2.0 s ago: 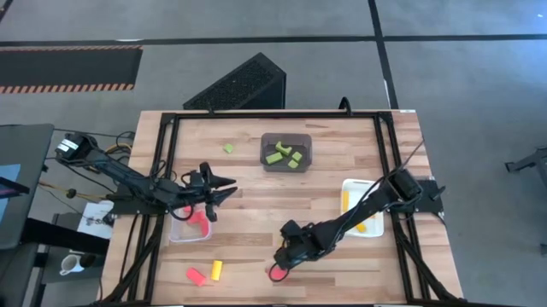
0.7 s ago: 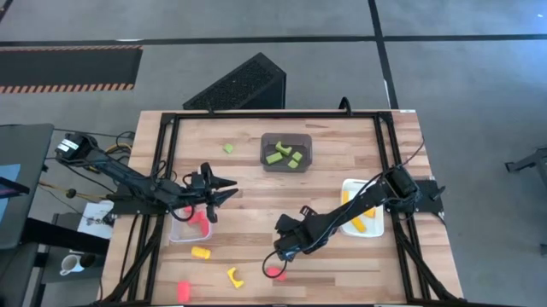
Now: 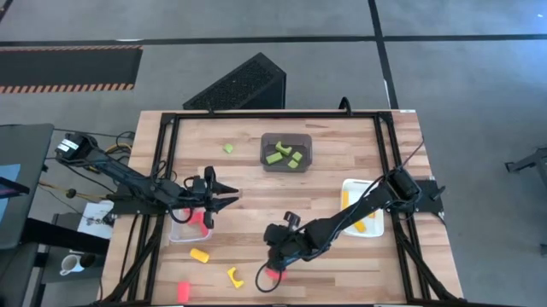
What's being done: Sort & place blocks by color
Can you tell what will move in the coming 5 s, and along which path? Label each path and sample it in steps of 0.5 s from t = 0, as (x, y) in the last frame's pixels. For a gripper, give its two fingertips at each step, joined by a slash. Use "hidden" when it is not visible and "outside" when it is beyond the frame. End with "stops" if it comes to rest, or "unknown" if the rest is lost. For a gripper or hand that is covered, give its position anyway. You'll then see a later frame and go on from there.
yellow arch block: (234, 278) (234, 278) (234, 278) (234, 278) (234, 277) (234, 275) (234, 270) (222, 274) (200, 287) stops
robot's left gripper: (239, 191)/(239, 197) (239, 194)/(239, 200) (239, 199)/(239, 205) (239, 203)/(238, 209) (239, 203)/(238, 209) (239, 204)/(238, 209) (239, 204)/(238, 210) (239, 204)/(238, 210) (239, 204)/(238, 210) (229, 233)/(227, 238) (207, 259)/(204, 265)
robot's right gripper: (269, 244)/(272, 237) (249, 268)/(252, 252) (239, 278)/(242, 261) (230, 284)/(233, 267) (235, 289)/(238, 273) (234, 293)/(238, 277) (240, 282)/(243, 271) (240, 277)/(241, 275) (234, 284)/(237, 274) (243, 274)/(248, 258) (253, 274)/(258, 257)

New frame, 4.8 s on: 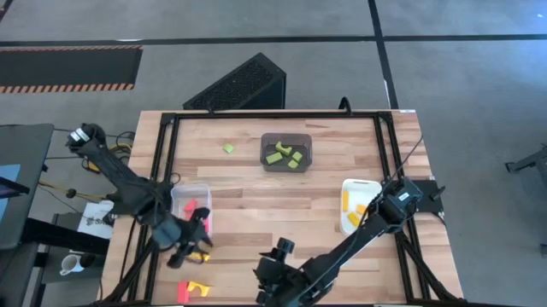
yellow arch block: (198, 288) (198, 288) (198, 288) (198, 288) (198, 288) (202, 287) (210, 284) (218, 273) (224, 246) (225, 240) (226, 239)
robot's left gripper: (213, 247)/(210, 253) (202, 274)/(199, 280) (202, 287)/(199, 293) (201, 286)/(198, 292) (201, 280)/(197, 290) (201, 278)/(196, 291) (207, 275)/(206, 276) (224, 276)/(224, 276) (229, 240)/(229, 241) (232, 235)/(232, 235) (232, 234)/(232, 235)
robot's right gripper: (255, 267)/(261, 251) (246, 280)/(250, 263) (244, 279)/(247, 265) (257, 267)/(259, 254) (260, 268)/(262, 255) (259, 266)/(261, 253) (258, 263)/(260, 250) (257, 259)/(260, 245) (254, 248)/(257, 235) (252, 245)/(255, 230) (251, 244)/(255, 229)

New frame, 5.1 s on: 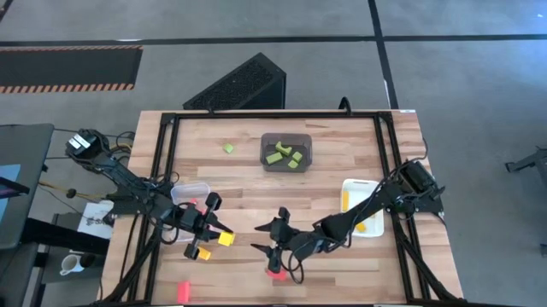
yellow arch block: (226, 239) (226, 238) (228, 235) (230, 234) (230, 234) (232, 230) (236, 226) (242, 225) (249, 227) (250, 225) (252, 223)
robot's left gripper: (232, 234)/(232, 235) (232, 234)/(232, 234) (236, 230)/(236, 230) (236, 229)/(236, 230) (236, 229)/(236, 230) (237, 227)/(237, 227) (241, 222)/(241, 222) (251, 223)/(251, 224) (253, 224)/(253, 225) (254, 223)/(253, 226) (254, 219)/(251, 231)
robot's right gripper: (251, 244)/(255, 228) (250, 246)/(255, 223) (249, 244)/(255, 222) (249, 244)/(255, 222) (249, 244)/(255, 222) (249, 244)/(255, 222) (245, 232)/(252, 211) (241, 232)/(248, 210) (242, 231)/(247, 214) (243, 229)/(245, 221) (247, 227)/(249, 219)

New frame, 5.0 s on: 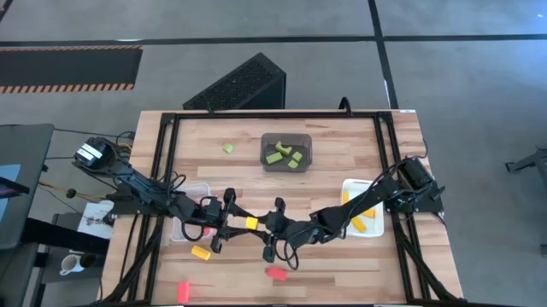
yellow arch block: (252, 223) (286, 205) (338, 194) (351, 195) (355, 196) stops
robot's left gripper: (254, 219)/(251, 231) (243, 211)/(242, 226) stops
robot's right gripper: (247, 227)/(249, 219) (282, 209)/(287, 203) (337, 200)/(344, 196) (351, 204)/(357, 201) (352, 212)/(363, 206) (321, 216)/(327, 205) (296, 237)/(298, 222) (279, 263)/(281, 246) (273, 278)/(276, 262) (277, 281)/(280, 265) (282, 275)/(284, 265)

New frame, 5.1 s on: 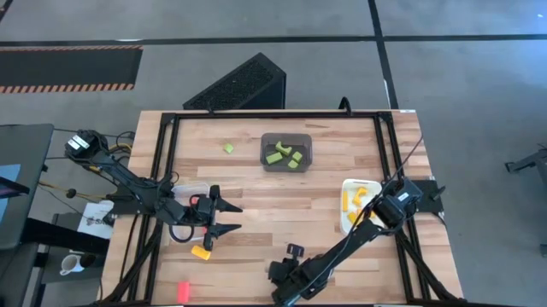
red rectangular block: hidden (265, 242) (254, 237) (247, 235) (242, 231) (234, 221) (205, 212) (194, 212) (196, 207) stops
robot's left gripper: (242, 211)/(242, 225) (241, 223)/(237, 237) (246, 223)/(241, 245) (248, 219)/(244, 242) (247, 226)/(244, 239) (239, 218)/(238, 225) (198, 202)/(199, 207) (189, 200)/(192, 216) (206, 183)/(212, 200) (217, 187)/(218, 198) (214, 168)/(217, 177)
robot's right gripper: (282, 273)/(284, 266) (267, 246)/(270, 238) (254, 236)/(258, 228) (250, 239)/(253, 231) (246, 238)/(250, 229) (251, 249)/(254, 235) (256, 250)/(260, 237) (257, 248)/(261, 236) (258, 233)/(262, 221) (249, 198)/(254, 188) (247, 177)/(251, 167)

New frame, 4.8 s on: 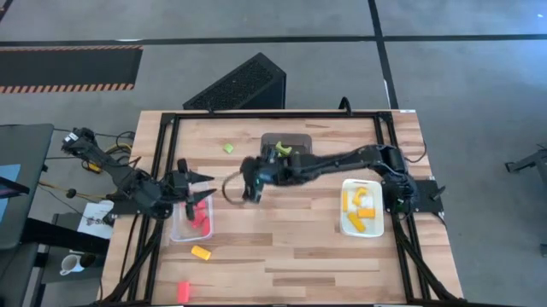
green cube: (228, 148) (228, 148) (228, 148) (228, 148) (228, 148) hidden hidden hidden hidden (275, 150) (273, 154)
robot's left gripper: (215, 179)/(217, 188) (216, 155)/(220, 163) (222, 147)/(226, 156) (221, 137)/(228, 151) (224, 133)/(223, 149) (230, 140)/(225, 155) (228, 145)/(223, 156) (227, 150)/(224, 157) (229, 155)/(228, 160) (268, 148)/(267, 153) (273, 144)/(273, 155)
robot's right gripper: (245, 179)/(249, 169) (256, 176)/(258, 166) (265, 177)/(268, 167) (284, 189)/(286, 179) (288, 198)/(290, 187) (288, 198)/(289, 188) (288, 198)/(290, 188) (288, 198)/(290, 188) (288, 199)/(290, 189) (290, 206)/(292, 196) (291, 210)/(293, 199)

